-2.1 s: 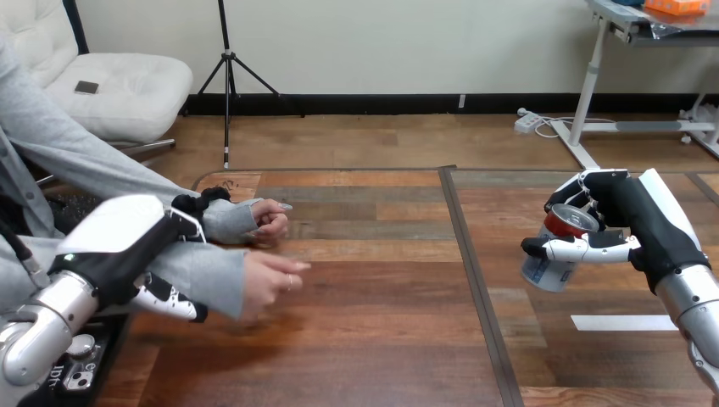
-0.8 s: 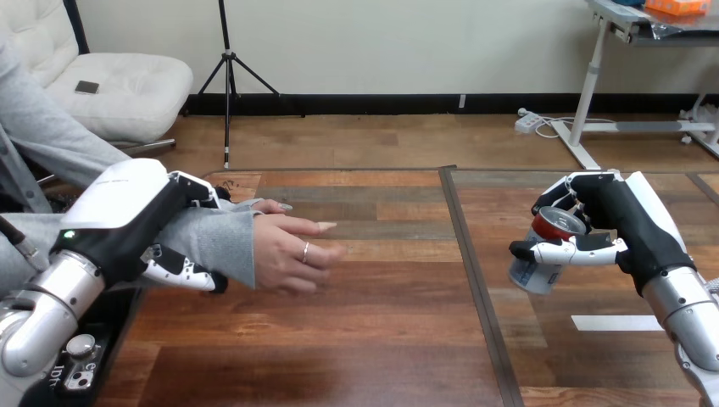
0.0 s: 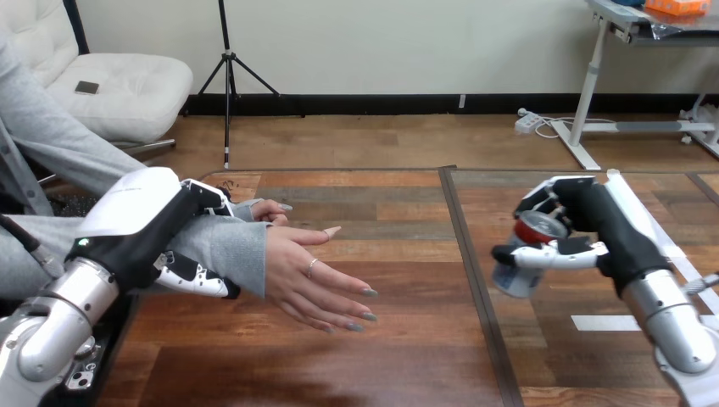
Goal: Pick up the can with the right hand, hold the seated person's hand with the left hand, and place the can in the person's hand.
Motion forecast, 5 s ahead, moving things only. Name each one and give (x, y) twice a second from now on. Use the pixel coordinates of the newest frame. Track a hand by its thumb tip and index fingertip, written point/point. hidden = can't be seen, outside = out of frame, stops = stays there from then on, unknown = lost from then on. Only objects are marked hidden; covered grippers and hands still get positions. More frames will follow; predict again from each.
red and silver can: (528, 254) (504, 260) (483, 254) (460, 247) (436, 238) (414, 232) (394, 229) (380, 229) (374, 230) stops
left robot hand: (235, 291)/(234, 220) (242, 294)/(241, 223) (252, 295)/(251, 225) (259, 294)/(257, 224) (267, 291)/(263, 222) (271, 291)/(267, 222) stops
right robot hand: (493, 253)/(516, 215) (469, 260)/(489, 221) (449, 256)/(468, 216) (427, 249)/(446, 209) (403, 240)/(420, 200) (381, 234)/(398, 193) (362, 232)/(378, 190) (347, 234)/(362, 192) (339, 236)/(355, 195) stops
human hand on the right: (339, 229)/(376, 292) (348, 231)/(381, 299) (356, 233)/(389, 302) (362, 231)/(397, 303) (367, 225)/(405, 303) (368, 222)/(411, 302) (368, 223)/(413, 301) (367, 227)/(410, 299) (364, 230)/(404, 293) (362, 230)/(394, 276) (362, 229)/(391, 261)

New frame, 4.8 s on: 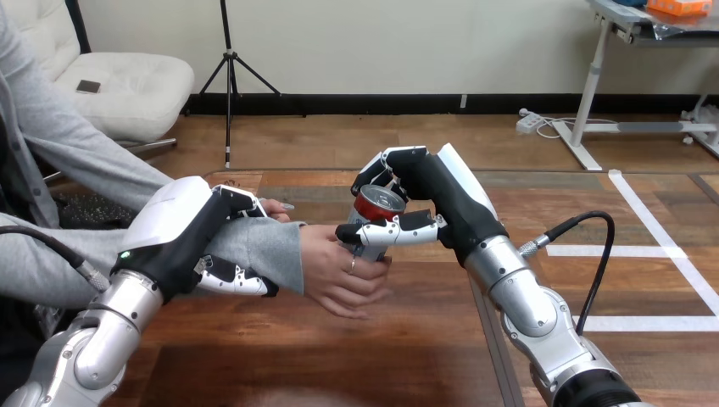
red and silver can: (372, 227) (372, 227) (369, 228) (366, 230) (364, 229) (363, 223) (360, 231) (351, 247) (329, 263) (304, 269) (291, 262)
left robot hand: (273, 289)/(267, 220) (273, 289)/(267, 220) (275, 294)/(270, 223) (278, 299)/(272, 225) (284, 297)/(276, 223) (305, 274)/(286, 203) (319, 258)/(299, 192) (316, 224)/(312, 169) (264, 209)/(294, 160) (238, 232)/(273, 191) (237, 245)/(267, 205)
right robot hand: (336, 232)/(353, 191) (336, 232)/(353, 191) (336, 220)/(348, 179) (335, 208)/(344, 168) (339, 194)/(340, 156) (358, 171)/(342, 145) (376, 164)/(355, 139) (407, 170)/(372, 145) (448, 191)/(393, 164) (502, 215)/(425, 177) (510, 228)/(434, 194)
human hand on the right: (362, 229)/(391, 262) (362, 229)/(391, 260) (359, 232)/(390, 261) (356, 235)/(389, 261) (354, 236)/(389, 259) (351, 233)/(389, 248) (344, 237)/(384, 258) (334, 248)/(372, 273) (313, 263)/(348, 288) (290, 269)/(327, 292) (277, 264)/(313, 285)

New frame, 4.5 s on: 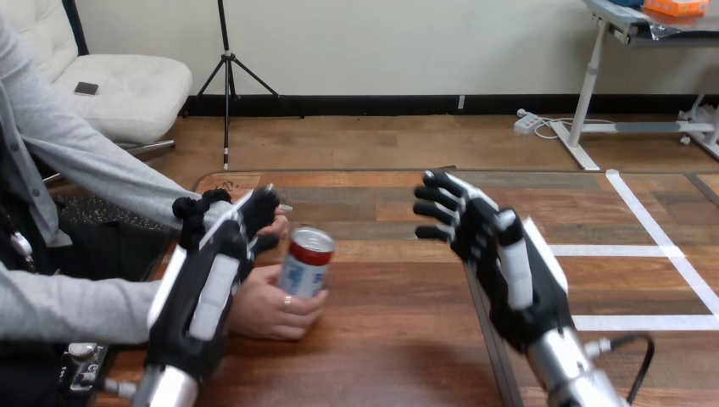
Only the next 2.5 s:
red and silver can: (304, 269) (291, 262) (279, 256) (268, 249) (261, 241) (254, 234)
left robot hand: (238, 232)/(273, 191) (237, 245)/(267, 205) (236, 258)/(261, 220) (231, 266)/(252, 230) (222, 268)/(240, 233) (213, 270)/(227, 236)
right robot hand: (502, 215)/(425, 177) (510, 228)/(434, 194) (519, 241)/(443, 212) (520, 250)/(448, 224) (512, 254)/(446, 228) (504, 257)/(445, 232)
human hand on the right: (290, 269)/(327, 292) (277, 264)/(313, 285) (265, 260)/(298, 278) (253, 255)/(287, 270) (243, 249)/(281, 261) (233, 243)/(275, 253)

